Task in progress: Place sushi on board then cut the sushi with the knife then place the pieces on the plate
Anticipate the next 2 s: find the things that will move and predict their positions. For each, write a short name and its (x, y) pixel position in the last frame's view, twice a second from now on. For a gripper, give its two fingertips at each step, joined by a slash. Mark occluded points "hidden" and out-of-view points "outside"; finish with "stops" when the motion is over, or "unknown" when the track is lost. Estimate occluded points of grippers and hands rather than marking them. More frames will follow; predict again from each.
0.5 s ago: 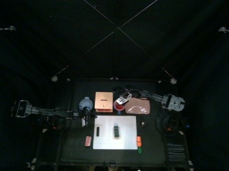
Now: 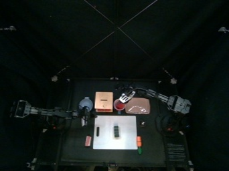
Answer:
red plastic knife: (122, 102) (126, 104) (122, 109) (119, 115) (117, 120)
left gripper: (97, 117)/(97, 116) (94, 116)/(94, 115) (98, 119)/(97, 114) (103, 122)/(101, 114) (106, 124)/(103, 113)
right gripper: (121, 101)/(120, 100) (126, 104)/(126, 102) (124, 110)/(124, 108) (122, 116)/(122, 114) (120, 120)/(120, 119)

